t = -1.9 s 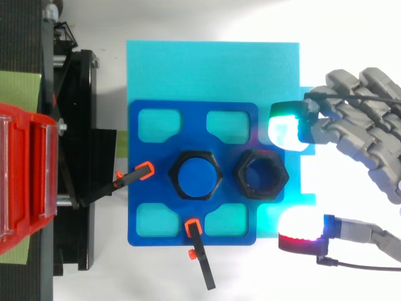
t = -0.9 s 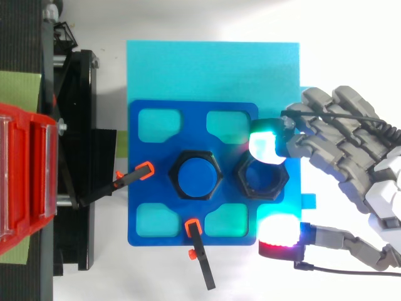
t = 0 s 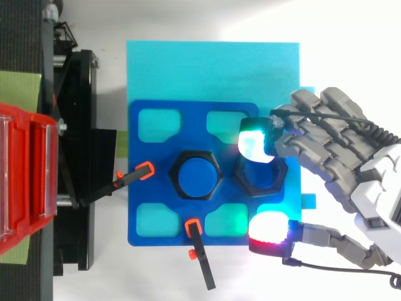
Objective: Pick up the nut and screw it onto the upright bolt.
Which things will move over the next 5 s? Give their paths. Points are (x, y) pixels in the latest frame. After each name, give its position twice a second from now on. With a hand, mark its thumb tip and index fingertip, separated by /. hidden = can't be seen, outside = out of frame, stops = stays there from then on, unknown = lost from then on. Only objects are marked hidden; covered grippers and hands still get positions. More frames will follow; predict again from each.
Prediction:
black hexagonal nut: (261, 172) (261, 172) (260, 173) (260, 175) (262, 175) (269, 177) stops
grey and white robot hand: (260, 224)/(249, 150) (259, 225)/(248, 150) (258, 231)/(244, 158) (258, 236)/(240, 164) (265, 231)/(245, 159) (277, 222)/(261, 147) (276, 209)/(261, 132) (274, 222)/(261, 131) (277, 225)/(261, 132) (281, 227)/(263, 134) (280, 227)/(263, 134)

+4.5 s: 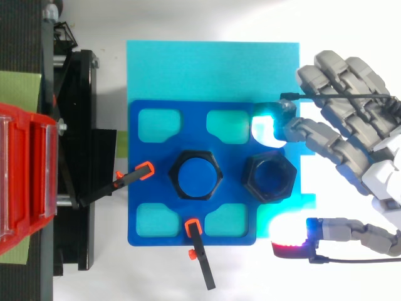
black hexagonal nut: (269, 177) (269, 177) (269, 177) (269, 177) (269, 177) (269, 177) (270, 177) (271, 178) (276, 184) (280, 184) (276, 186)
grey and white robot hand: (281, 227)/(263, 134) (280, 227)/(263, 134) (278, 229)/(261, 134) (276, 230)/(259, 135) (275, 231)/(258, 137) (270, 230)/(254, 138) (267, 226)/(251, 141) (264, 219)/(249, 147) (267, 222)/(257, 151) (271, 228)/(260, 147) (268, 235)/(252, 144)

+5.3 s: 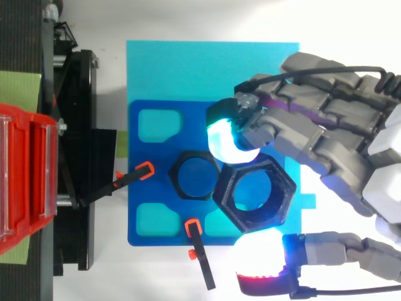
black hexagonal nut: (254, 193) (242, 177) (226, 165) (217, 175) (205, 179) (202, 176) (195, 179) (195, 178) (195, 180) stops
grey and white robot hand: (249, 246)/(226, 150) (238, 231)/(212, 134) (222, 214)/(197, 123) (212, 223)/(185, 136) (203, 226)/(175, 142) (200, 220)/(171, 138) (192, 222)/(165, 142) (193, 221)/(165, 141) (193, 223)/(165, 143) (195, 225)/(167, 147) (195, 223)/(167, 145)

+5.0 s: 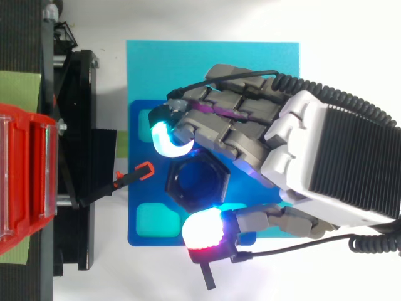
grey and white robot hand: (195, 223)/(167, 145) (197, 221)/(170, 144) (197, 221)/(170, 144) (197, 230)/(161, 142) (196, 242)/(147, 140) (196, 257)/(144, 155) (196, 274)/(144, 174) (199, 255)/(157, 164) (202, 236)/(171, 153) (204, 217)/(184, 142) (210, 223)/(188, 147)

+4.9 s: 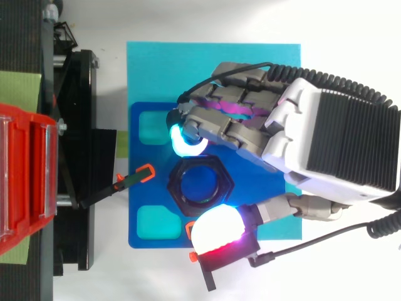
grey and white robot hand: (209, 223)/(186, 147) (220, 219)/(200, 146) (236, 210)/(216, 140) (233, 226)/(189, 142) (207, 266)/(124, 160) (199, 264)/(126, 172) (196, 260)/(140, 179) (198, 239)/(157, 168) (200, 214)/(168, 152) (204, 193)/(189, 141) (207, 196)/(197, 143)

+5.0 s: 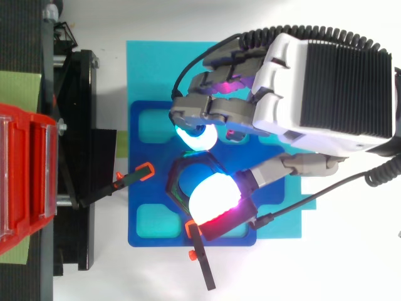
grey and white robot hand: (207, 194)/(199, 141) (197, 231)/(160, 164) (187, 268)/(121, 187) (183, 288)/(100, 200) (188, 284)/(106, 199) (193, 280)/(112, 197) (197, 272)/(122, 193) (199, 258)/(147, 186) (202, 246)/(156, 177) (205, 230)/(164, 162) (221, 208)/(189, 144)

